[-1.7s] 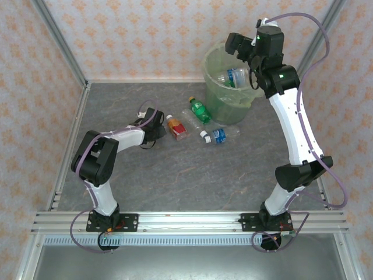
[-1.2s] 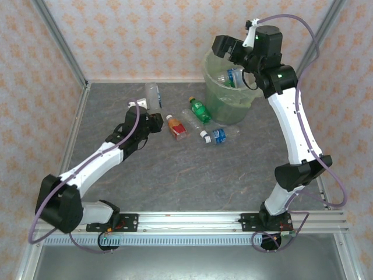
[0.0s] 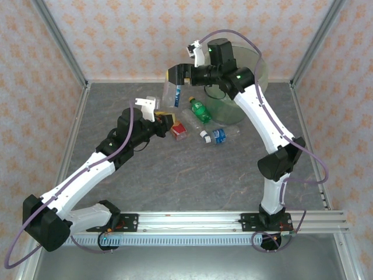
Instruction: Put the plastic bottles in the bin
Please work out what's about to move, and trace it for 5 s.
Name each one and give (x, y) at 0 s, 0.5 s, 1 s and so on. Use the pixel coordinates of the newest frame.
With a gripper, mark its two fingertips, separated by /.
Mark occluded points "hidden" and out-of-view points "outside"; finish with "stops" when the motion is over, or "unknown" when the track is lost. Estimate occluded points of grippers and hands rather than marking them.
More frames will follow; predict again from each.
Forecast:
clear bottle with blue cap: (171, 94) (173, 93) (182, 86) (197, 76) (215, 65) (233, 57) (232, 62) (225, 69) (220, 74) stops
robot's left gripper: (168, 114)/(173, 115) (169, 111)/(173, 112) (170, 111)/(174, 112) (163, 109)/(180, 113) (160, 108)/(179, 111) (159, 107)/(178, 110) (155, 107)/(175, 109) (155, 107)/(175, 109) (159, 122)/(176, 118) (167, 128)/(184, 122) (167, 134)/(183, 129)
robot's right gripper: (166, 77)/(180, 76) (169, 77)/(183, 78) (168, 82)/(177, 82) (173, 75)/(180, 76) (216, 47)/(227, 50) (239, 33)/(252, 37) (227, 43)/(249, 48) (228, 39)/(251, 44) (223, 43)/(247, 48) (224, 49)/(248, 54) (226, 49)/(251, 54)

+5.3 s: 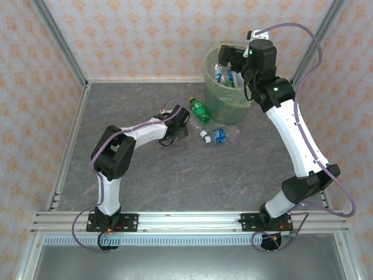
orange bottle with red label: hidden hidden hidden hidden (168, 103) (169, 104) (170, 104) (171, 103) (179, 94) (219, 66) (238, 55)
robot's left gripper: (165, 135)/(181, 131) (165, 133)/(181, 131) (168, 133)/(179, 132) (166, 119)/(177, 118) (165, 110)/(177, 112) (165, 110)/(176, 113) (166, 110)/(177, 113) (167, 110)/(178, 113) (159, 107)/(181, 113) (155, 106)/(177, 110) (155, 106)/(177, 110)
robot's right gripper: (226, 49)/(251, 54) (226, 49)/(251, 54) (225, 49)/(250, 54) (209, 50)/(231, 53) (183, 63)/(195, 63) (165, 81)/(175, 81) (164, 85)/(172, 85) (163, 88)/(168, 88) (173, 77)/(178, 77) (233, 42)/(238, 45) (255, 28)/(261, 31)

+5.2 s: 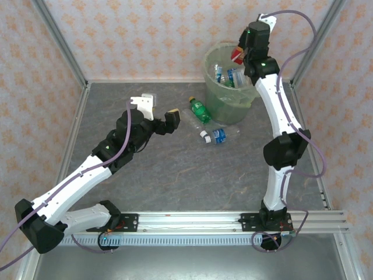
orange bottle with red label: (240, 53) (232, 60) (225, 68) (222, 70) stops
robot's left gripper: (154, 107)/(176, 110) (145, 106)/(168, 108) (144, 106)/(167, 108) (144, 106)/(168, 108) (158, 116)/(176, 117) (186, 133)/(202, 137) (207, 128)/(221, 136) (212, 134)/(226, 142) (214, 139)/(226, 147) (213, 139)/(225, 146) (213, 145)/(221, 150)
robot's right gripper: (251, 31)/(257, 33) (242, 38)/(248, 40) (235, 49)/(243, 51) (230, 48)/(248, 52) (237, 42)/(260, 48) (241, 66)/(264, 74) (245, 71)/(268, 79) stops

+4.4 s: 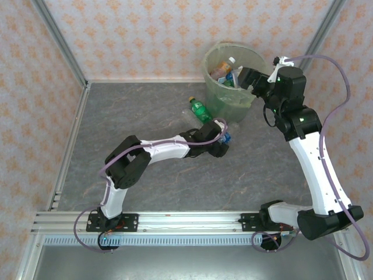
blue-label bottle with white cap: (226, 135) (227, 135) (228, 135) (225, 131) (221, 126) (211, 110) (210, 103) (210, 103) (213, 99) (229, 76) (250, 54)
robot's left gripper: (212, 139)/(224, 147) (212, 144)/(222, 151) (218, 143)/(221, 146) (213, 145)/(217, 148) (209, 139)/(213, 141) (201, 127)/(206, 129) (200, 120)/(205, 122) (201, 119)/(205, 121) (202, 114)/(211, 118) (189, 110)/(212, 118) (172, 104)/(195, 105)
robot's right gripper: (245, 71)/(267, 79) (244, 71)/(267, 79) (244, 72)/(266, 79) (243, 70)/(264, 78) (236, 70)/(254, 79) (220, 74)/(234, 81) (208, 82)/(221, 88) (206, 87)/(217, 93) (209, 83)/(218, 88) (234, 55)/(243, 62) (258, 35)/(269, 42)

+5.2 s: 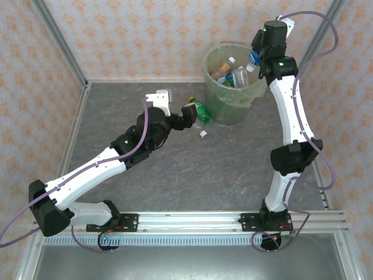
blue-label bottle with white cap: (255, 55) (253, 63) (252, 65) hidden hidden (247, 66) stops
robot's left gripper: (169, 104)/(192, 104) (163, 100)/(186, 99) (161, 98)/(183, 97) (162, 99)/(183, 98) (162, 100)/(183, 99) (163, 105)/(183, 102) (172, 118)/(185, 111) (189, 132)/(200, 125) (197, 137)/(208, 130) (198, 136)/(206, 131) (197, 134)/(201, 132)
robot's right gripper: (262, 36)/(274, 42) (255, 44)/(266, 48) (251, 47)/(262, 50) (232, 54)/(251, 56) (242, 40)/(257, 44) (240, 52)/(252, 56) (237, 46)/(253, 53) (241, 61)/(263, 70) (249, 63)/(271, 72) stops

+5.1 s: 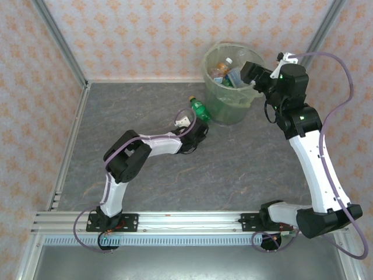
clear unlabelled bottle: (191, 121) (191, 111) (191, 100) (197, 92) (205, 85) (216, 66) (237, 54) (235, 62) hidden hidden hidden
robot's left gripper: (195, 135)/(199, 133) (186, 125)/(190, 123) (192, 117)/(196, 116) (202, 104)/(207, 105) (205, 104)/(209, 105) (196, 99)/(215, 103) (180, 94)/(198, 96) (171, 97)/(190, 98) (161, 97)/(181, 97) (161, 101)/(181, 101) (160, 101)/(179, 100)
robot's right gripper: (248, 65)/(270, 74) (238, 62)/(258, 70) (228, 59)/(247, 67) (208, 69)/(221, 73) (198, 77)/(207, 79) (209, 57)/(219, 59) (233, 42)/(244, 44) (232, 38)/(243, 40) (226, 40)/(237, 43) (223, 45)/(234, 47) (226, 45)/(237, 46)

